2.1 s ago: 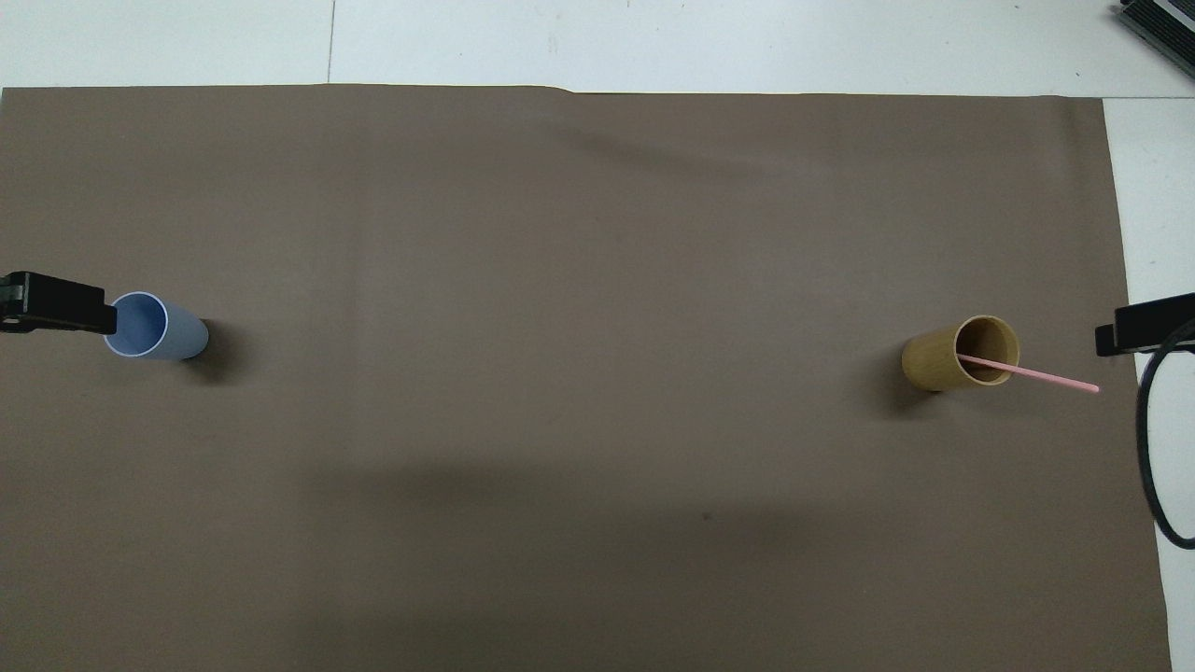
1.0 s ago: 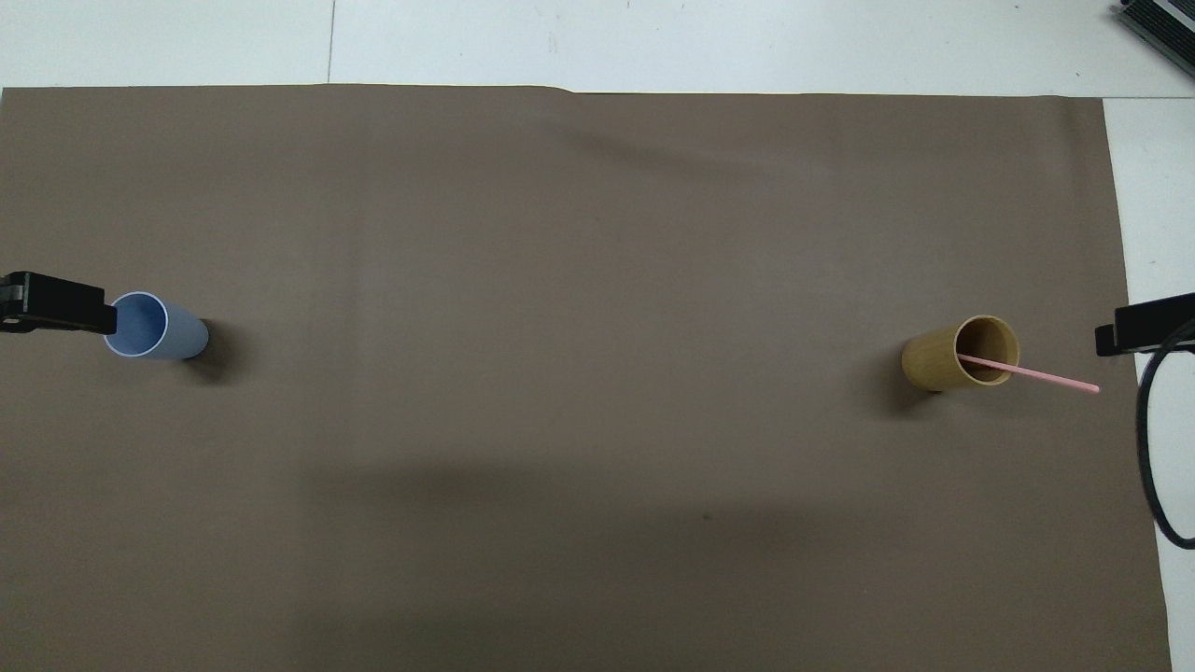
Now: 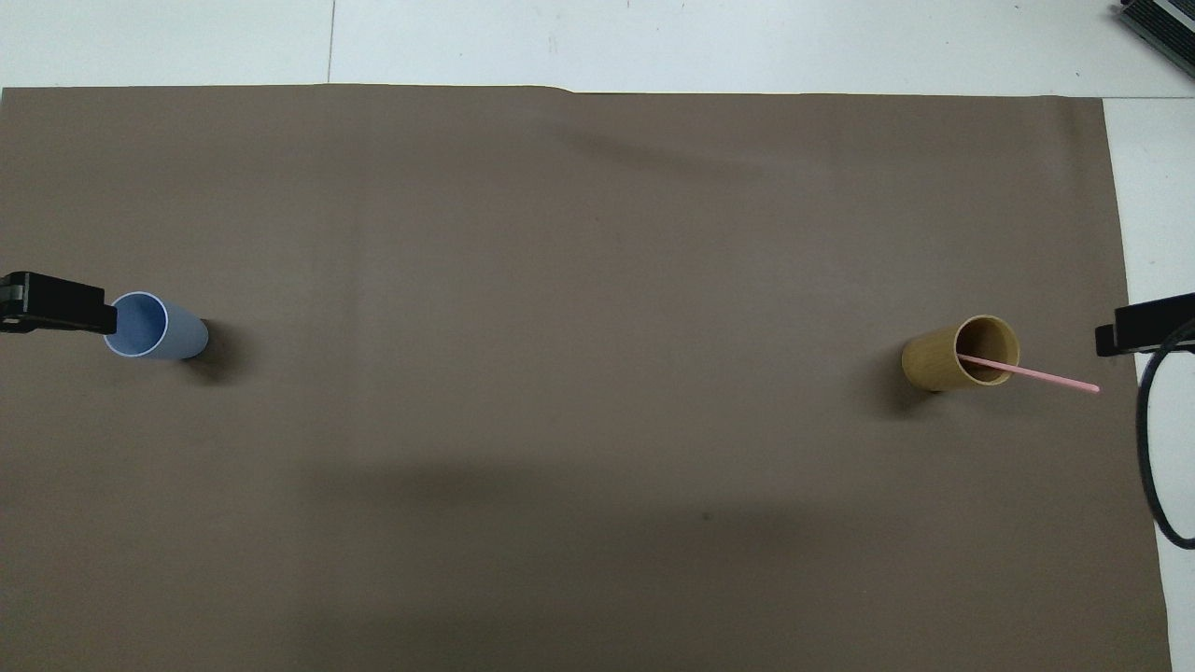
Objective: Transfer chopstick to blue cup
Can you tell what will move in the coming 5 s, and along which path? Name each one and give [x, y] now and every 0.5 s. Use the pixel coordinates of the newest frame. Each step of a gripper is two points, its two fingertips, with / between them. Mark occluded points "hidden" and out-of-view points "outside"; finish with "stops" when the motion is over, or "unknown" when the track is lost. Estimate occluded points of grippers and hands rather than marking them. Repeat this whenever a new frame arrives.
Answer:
robot's left gripper: [102, 318]/outside [102, 318]/outside [102, 318]/outside [94, 320]/outside [126, 319]/[30, 327] [173, 328]/[91, 332] [205, 327]/[129, 329] [214, 324]/[143, 323] [208, 323]/[158, 322] [186, 326]/[162, 325] [176, 326]/[173, 326]

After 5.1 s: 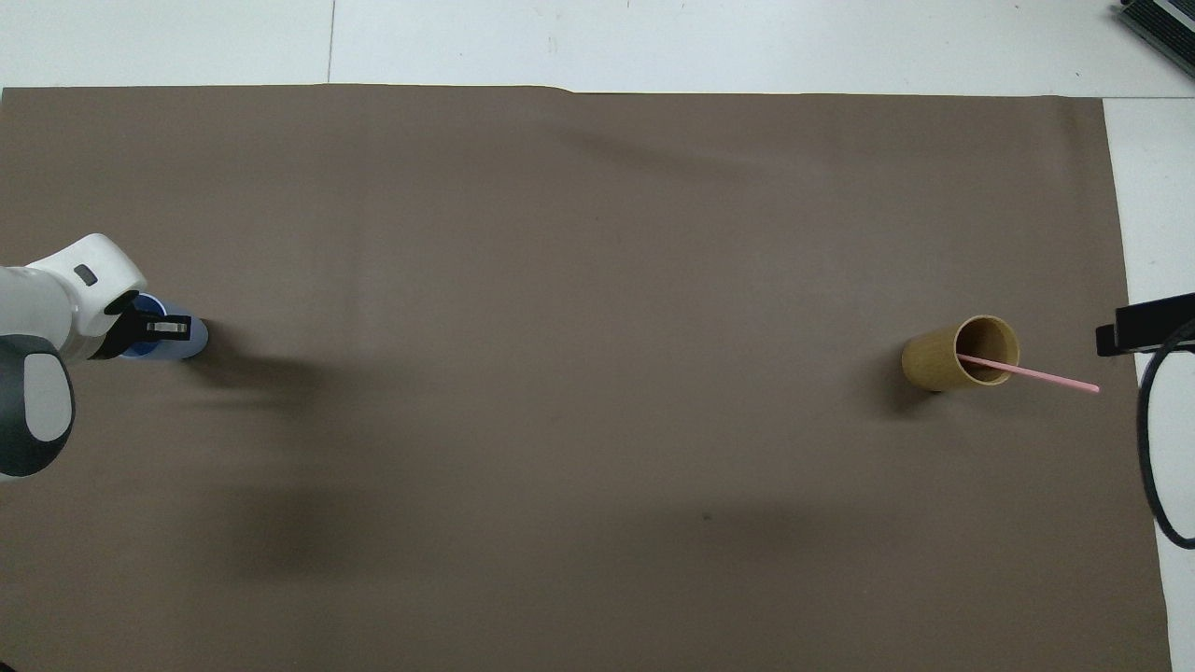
blue cup: [157, 327] [210, 329] [401, 366] hidden hidden hidden hidden hidden hidden hidden hidden
robot's left gripper: [177, 326]/[174, 326] [230, 325]/[227, 325] [438, 361]/[434, 361] [476, 355]/[473, 356] [483, 364]/[479, 365] [492, 369]/[489, 370] [488, 370]/[485, 370] [488, 370]/[485, 371] [488, 370]/[485, 370] [502, 368]/[471, 370] [507, 361]/[469, 363]

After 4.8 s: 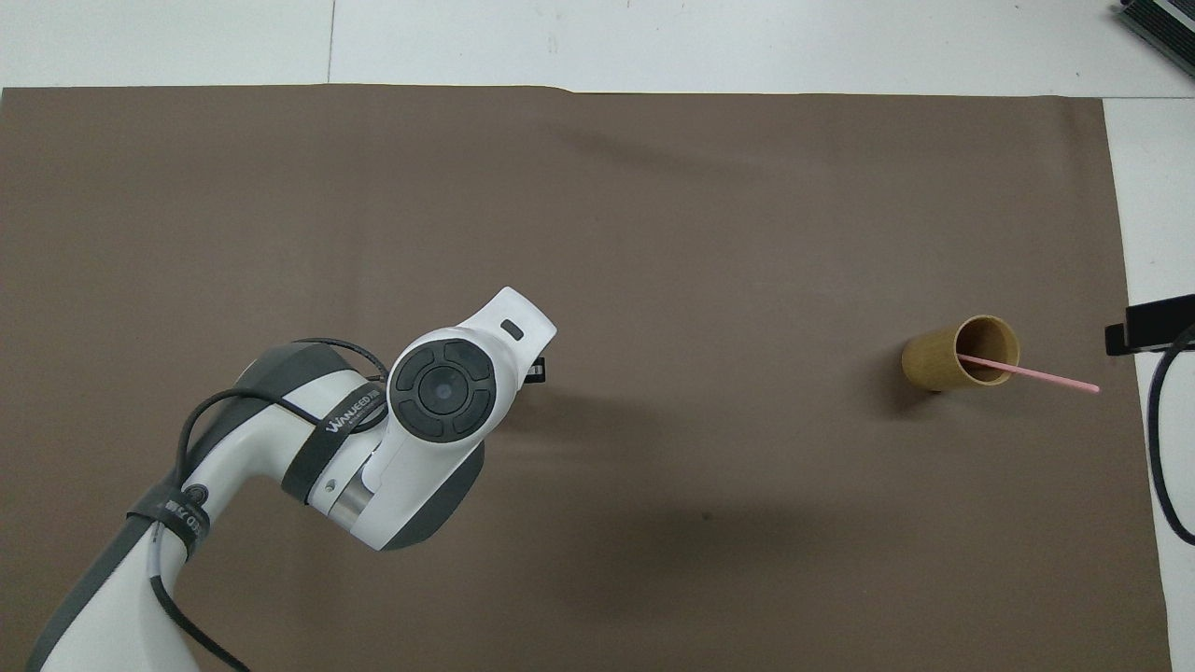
pink chopstick: [1012, 368] [1012, 368] [1012, 368] [1012, 368] [1012, 368] [1012, 368] [1012, 368] [1012, 368] [1012, 368] [1019, 355] [1029, 349]
robot's left gripper: [506, 365]/[468, 367] [495, 341]/[451, 344] [402, 328]/[311, 329] [279, 319]/[185, 323] [214, 322]/[113, 330] [187, 327]/[82, 337] [169, 325]/[64, 336] [143, 321]/[37, 331] [135, 322]/[28, 330] stops
robot's right gripper: outside/[1130, 339] outside/[1157, 340] outside/[1132, 354] [1187, 353]/[1100, 359] [1149, 376]/[1075, 379] [1135, 385]/[1069, 390] [1118, 387]/[1077, 388] [1111, 387]/[1082, 388] [1105, 387]/[1088, 387] [1103, 387]/[1097, 387] [1107, 385]/[1101, 385]

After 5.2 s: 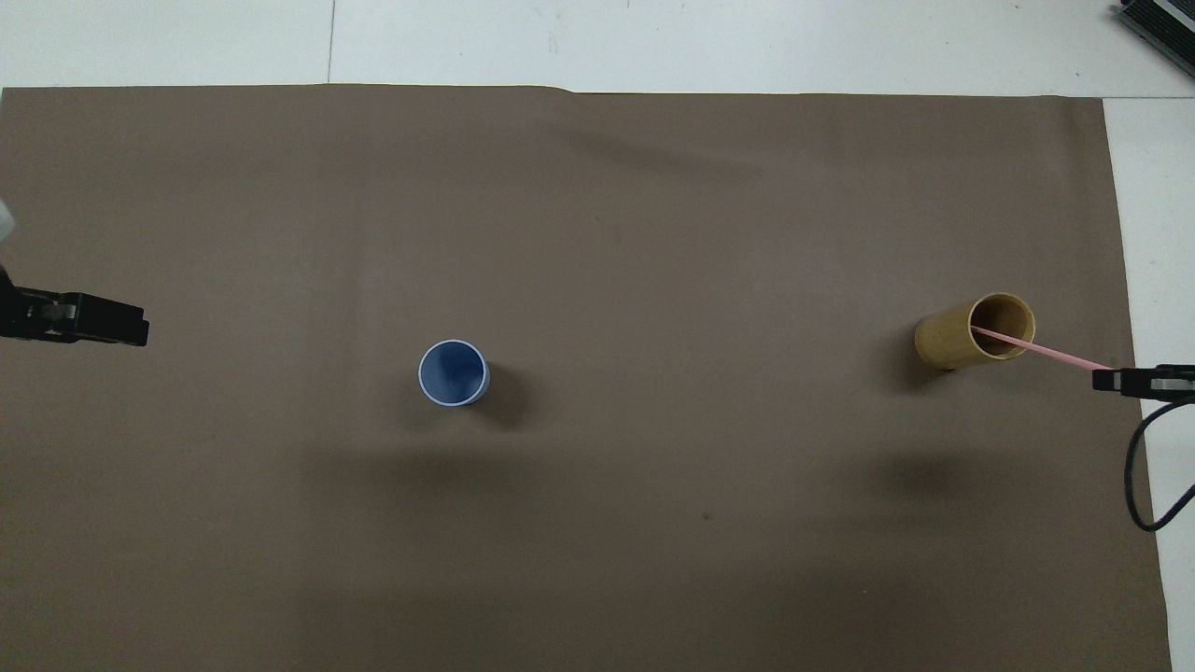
pink chopstick: [1033, 347] [1056, 351] [1095, 374] [1075, 380] [986, 394] [864, 399] hidden hidden hidden hidden hidden
robot's left gripper: [134, 330]/[27, 326] [142, 331]/[35, 325] [149, 336]/[42, 329] [149, 351]/[43, 344] [148, 349]/[40, 349] [144, 347]/[36, 347] [134, 346]/[25, 348] stops
robot's right gripper: [1116, 380]/[1110, 380] [1149, 381]/[1142, 381] outside/[1193, 403] outside/[1188, 410] [1066, 420]/[1054, 417] [914, 430]/[903, 426] [746, 405]/[735, 400] [580, 403]/[570, 397] [481, 375]/[472, 369] [433, 389]/[425, 383] [438, 401]/[429, 396]

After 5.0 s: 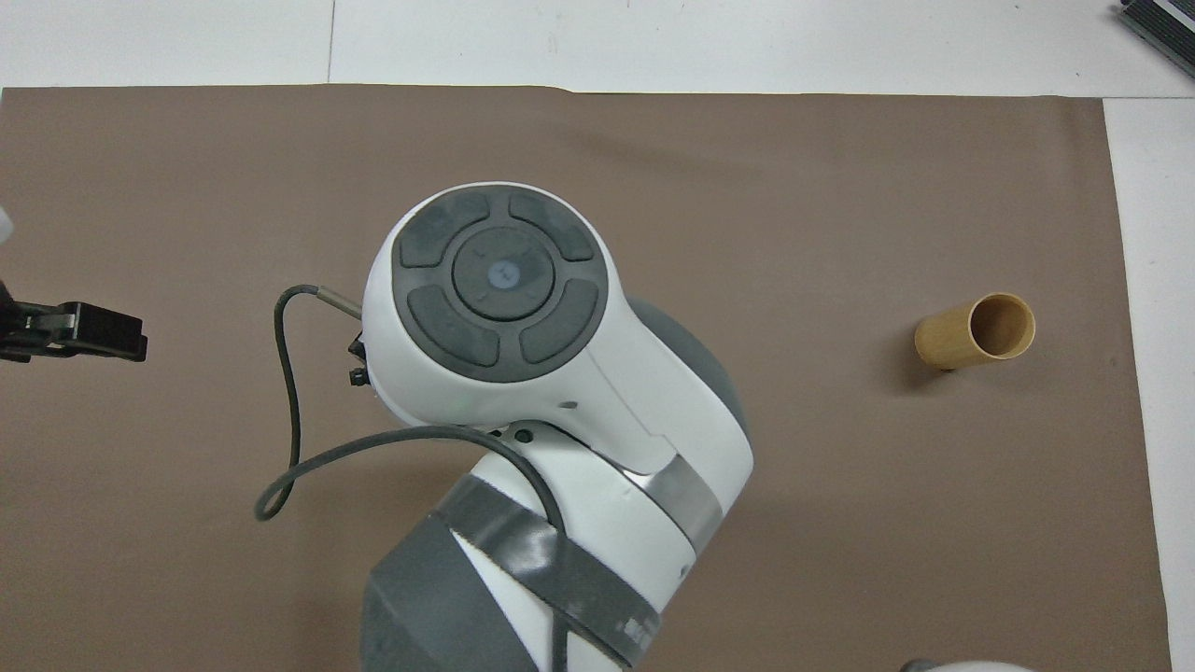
robot's right gripper: [438, 401]/[429, 395] [434, 402]/[426, 396] [437, 401]/[429, 396] [439, 408]/[432, 403] [443, 404]/[434, 398] [457, 412]/[420, 389] [482, 414]/[409, 369] [577, 384]/[489, 333] [820, 365]/[709, 312] [999, 392]/[871, 353] [1049, 366]/[925, 340]

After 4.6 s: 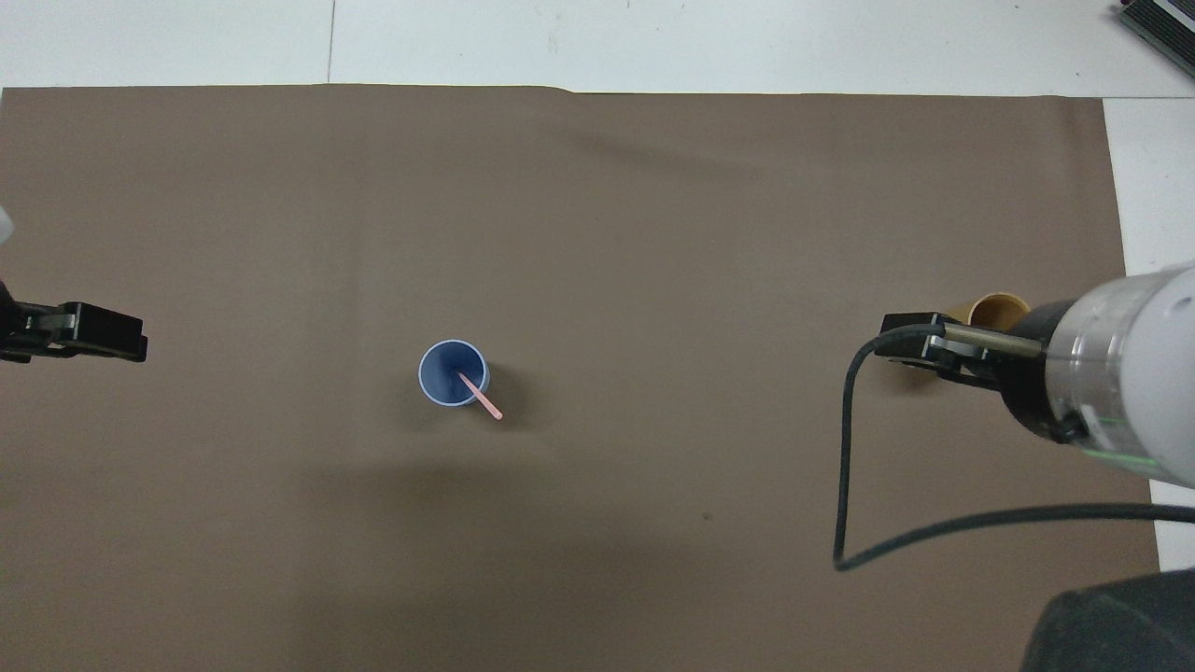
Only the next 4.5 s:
robot's right gripper: [1027, 385]/[900, 349] [1046, 366]/[923, 341] [1088, 359]/[968, 325] [1093, 358]/[974, 323] [1100, 357]/[981, 322] [1103, 354]/[983, 321] [1136, 351]/[1013, 325] [1125, 370]/[1003, 346] [1148, 365]/[1023, 344] [1193, 348]/[1070, 331]

